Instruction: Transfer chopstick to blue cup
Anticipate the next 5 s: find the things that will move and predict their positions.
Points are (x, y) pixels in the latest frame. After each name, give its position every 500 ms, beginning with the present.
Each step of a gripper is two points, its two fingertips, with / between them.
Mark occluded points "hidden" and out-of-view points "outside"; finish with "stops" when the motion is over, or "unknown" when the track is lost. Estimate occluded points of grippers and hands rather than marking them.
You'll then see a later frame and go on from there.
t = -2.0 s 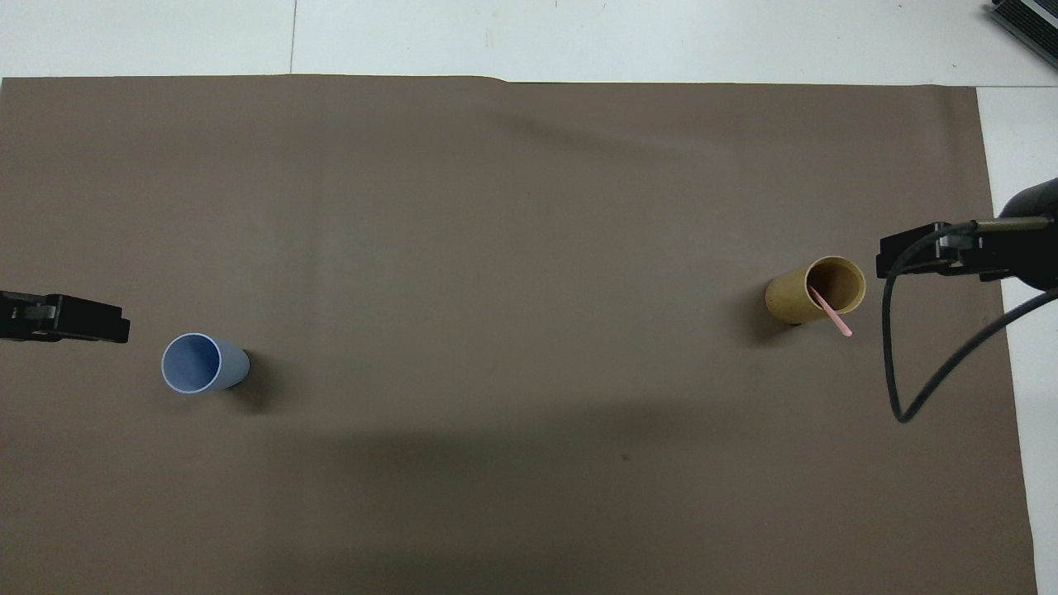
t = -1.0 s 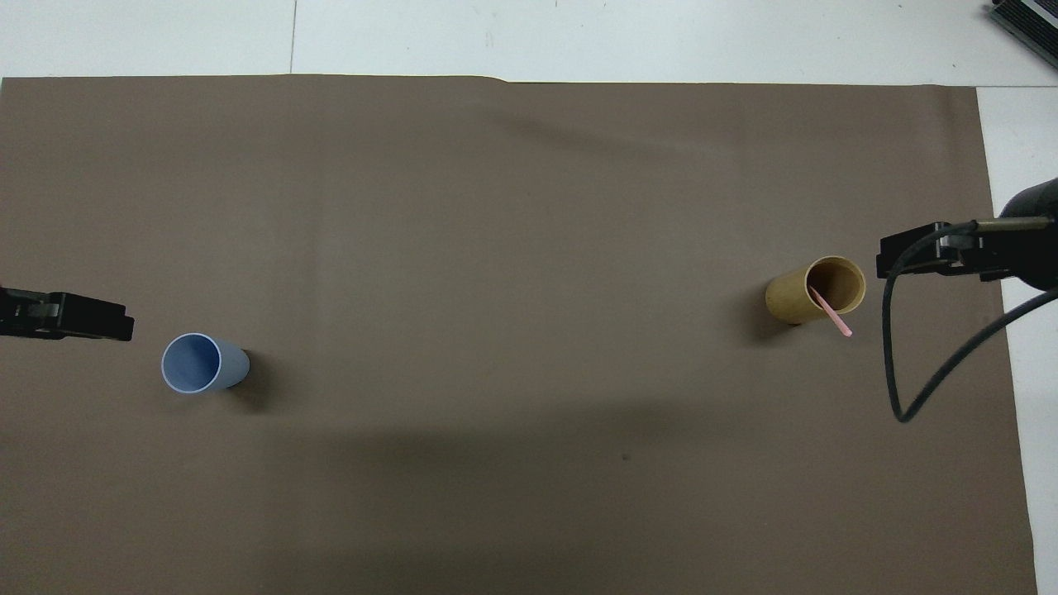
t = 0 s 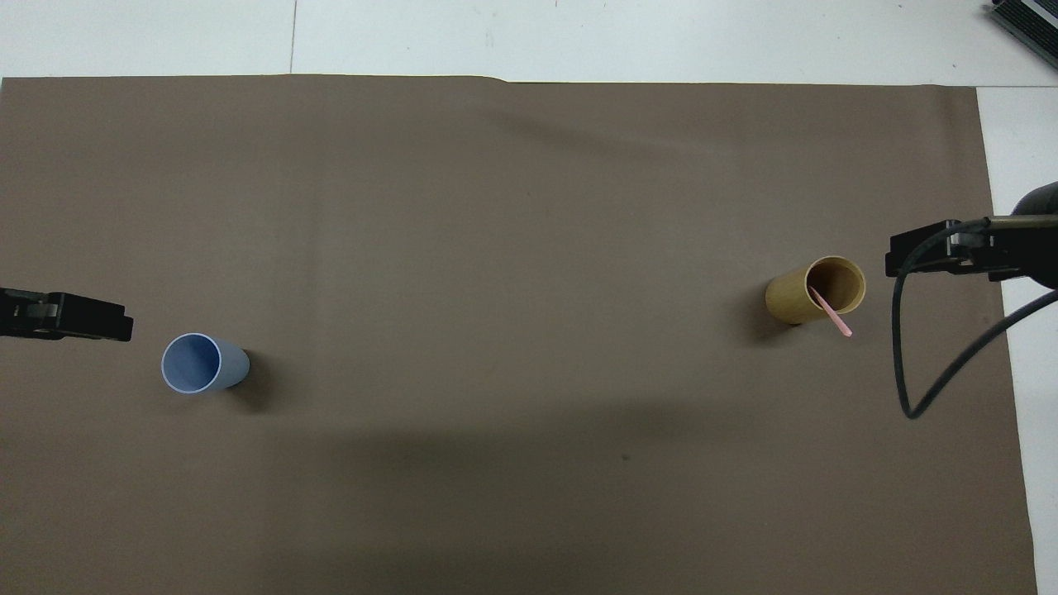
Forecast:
blue cup: (203, 364) (203, 364) (203, 364) (203, 364) (200, 373) (194, 377) (264, 372) (376, 356) (433, 334) stops
robot's left gripper: (121, 328)/(23, 326) (138, 349)/(49, 351) (151, 363)/(78, 367) (188, 380)/(124, 384) (173, 382)/(151, 383) (157, 377)/(153, 377) (220, 374)/(216, 375) (381, 370)/(377, 372) (410, 341)/(407, 343) (413, 341)/(410, 342) (418, 337)/(403, 345)

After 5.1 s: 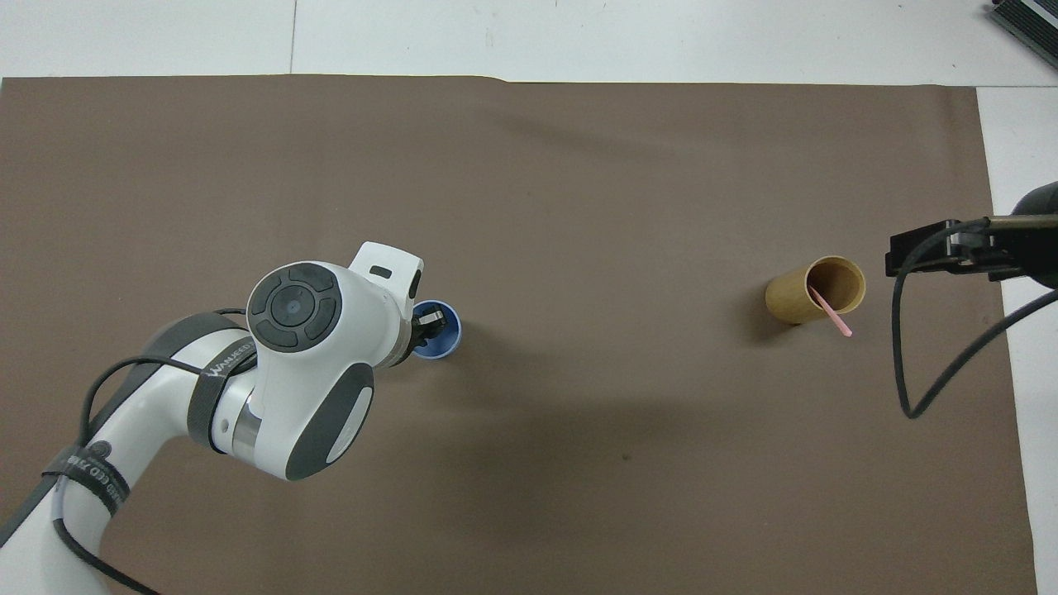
robot's left gripper: (419, 337)/(403, 345) (409, 323)/(355, 345) (239, 314)/(152, 320) (146, 330)/(51, 329) (127, 332)/(29, 332) (118, 330)/(20, 331) (108, 326)/(11, 329) (108, 320)/(9, 322) (105, 319)/(5, 321) (96, 318)/outside (95, 319)/outside
robot's right gripper: (992, 268)/(894, 265) (995, 268)/(897, 264) (998, 266)/(900, 261) (965, 251)/(874, 247) (918, 250)/(835, 248) (877, 258)/(797, 258) (853, 263)/(776, 266) (866, 292)/(790, 295) (873, 324)/(800, 325) (874, 328)/(804, 329) (855, 329)/(818, 330)

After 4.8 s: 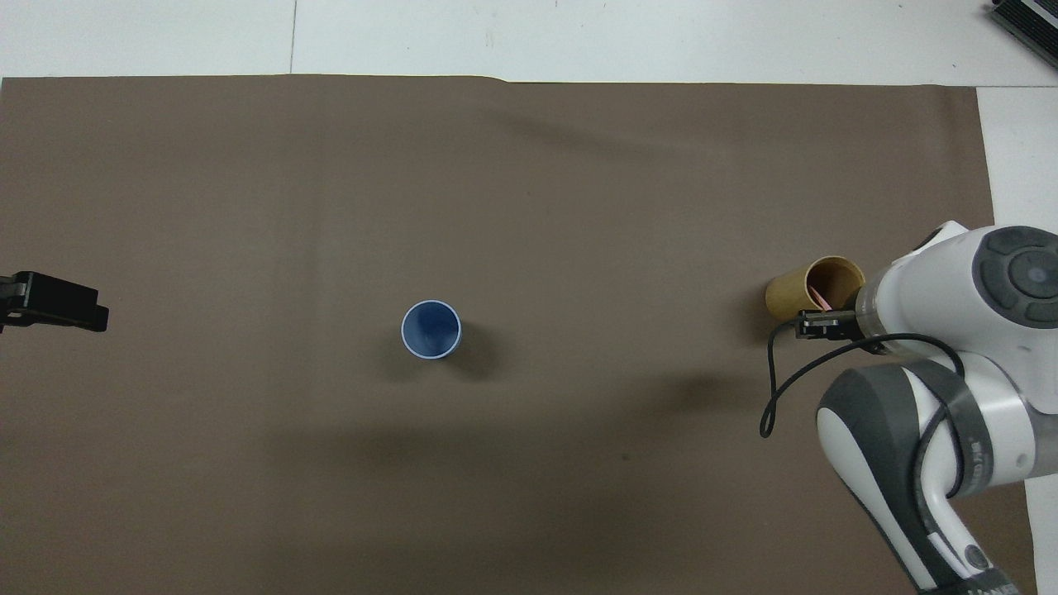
pink chopstick: (827, 307) (827, 307) (827, 307) (829, 301) (850, 284) (861, 283) (850, 289) (745, 296) (641, 297) hidden hidden
robot's right gripper: (864, 329)/(810, 330) (847, 329)/(826, 330) (842, 328)/(833, 328) (844, 324)/(836, 324) (882, 314)/(873, 314) (893, 320)/(883, 319) (910, 324)/(900, 324) (770, 342)/(759, 339) (571, 357)/(561, 351) (429, 358)/(421, 352) (407, 370)/(399, 363)

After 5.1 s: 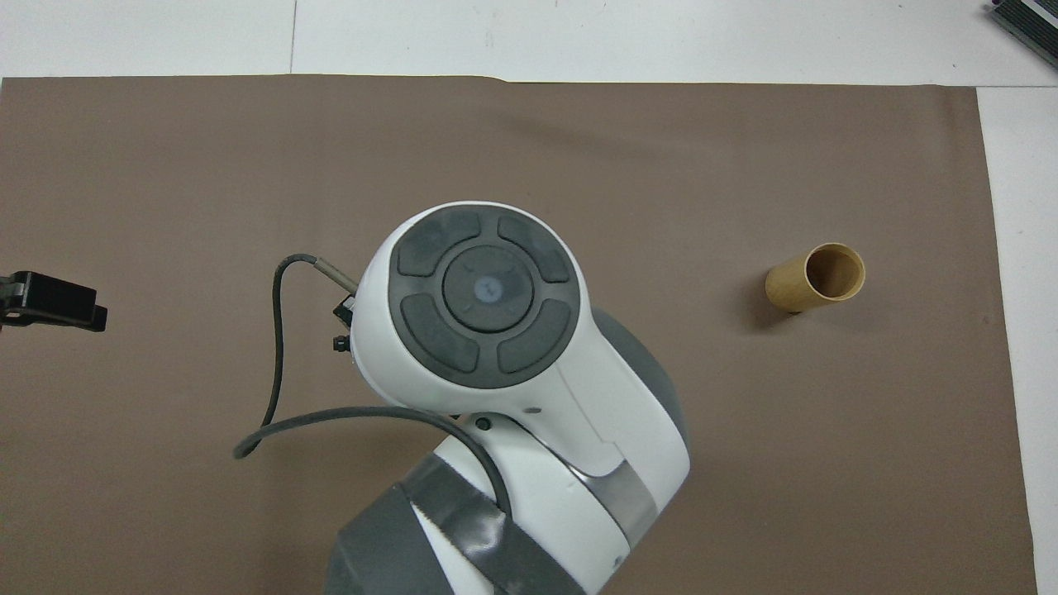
robot's right gripper: (405, 367)/(397, 360) (393, 374)/(386, 368) (398, 370)/(391, 364) (405, 368)/(399, 362) (410, 369)/(403, 362) (425, 379)/(393, 349) (450, 380)/(393, 325) (593, 336)/(525, 286) (777, 285)/(694, 264) (869, 251)/(780, 250) (894, 249)/(801, 249)

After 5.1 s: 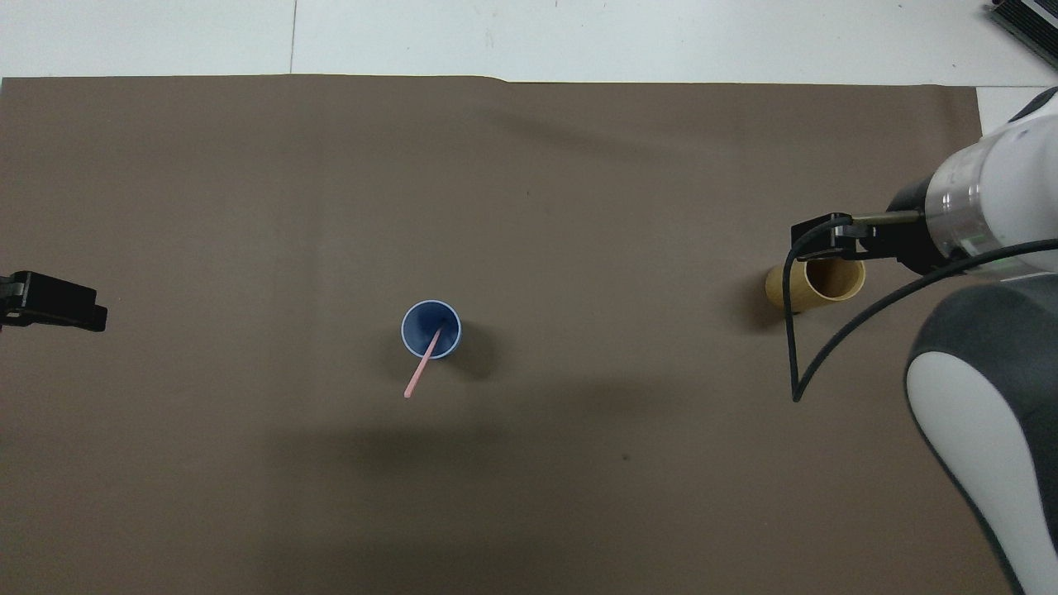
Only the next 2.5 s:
robot's right gripper: (897, 250)/(804, 250) (933, 246)/(839, 241) (938, 266)/(843, 261) (945, 272)/(850, 266) stops

